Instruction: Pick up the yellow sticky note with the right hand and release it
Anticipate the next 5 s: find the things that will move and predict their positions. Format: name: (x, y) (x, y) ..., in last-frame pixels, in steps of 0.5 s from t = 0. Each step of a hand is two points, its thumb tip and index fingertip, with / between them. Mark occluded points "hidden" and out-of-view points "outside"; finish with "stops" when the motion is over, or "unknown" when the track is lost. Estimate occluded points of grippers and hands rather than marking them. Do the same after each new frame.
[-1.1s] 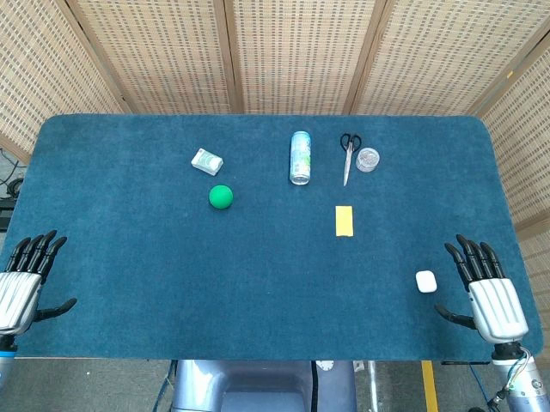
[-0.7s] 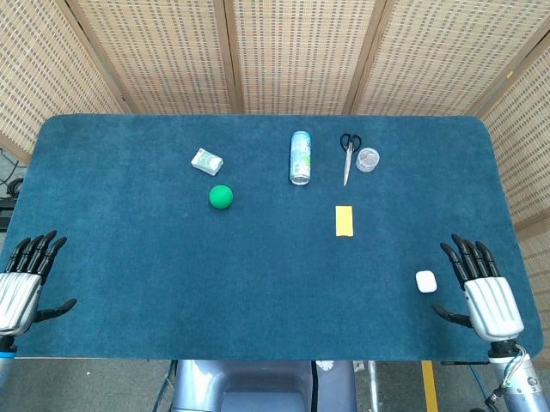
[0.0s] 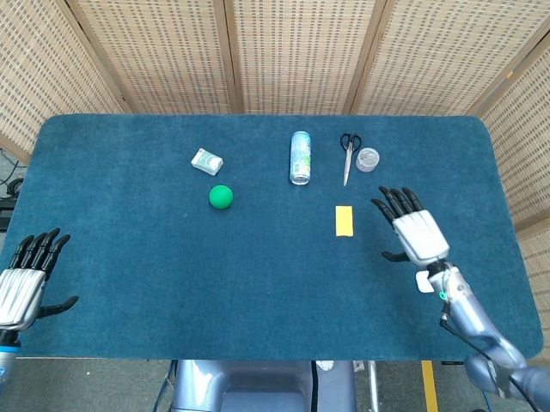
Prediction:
right robot hand: (382, 253)/(372, 200) (354, 242)/(341, 202) (342, 240)/(329, 207) (338, 237)/(327, 205) (339, 235)/(329, 205) (342, 232)/(333, 202) (345, 229)/(336, 198) (340, 235)/(335, 211) (340, 233)/(339, 222) (341, 232)/(343, 224) (343, 232)/(346, 226)

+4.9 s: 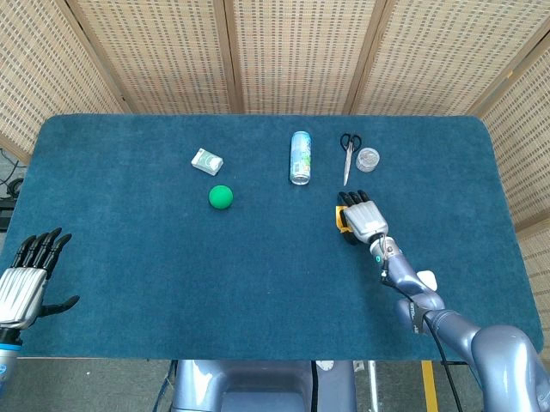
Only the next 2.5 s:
yellow sticky note: (344, 219) (344, 218) (344, 216) (354, 197) (381, 187) (384, 204)
right robot hand: (343, 232)/(345, 226) (344, 231)/(347, 227) (345, 227)/(348, 225) (364, 195)/(364, 190) (387, 185)/(389, 159) (390, 197)/(396, 141)

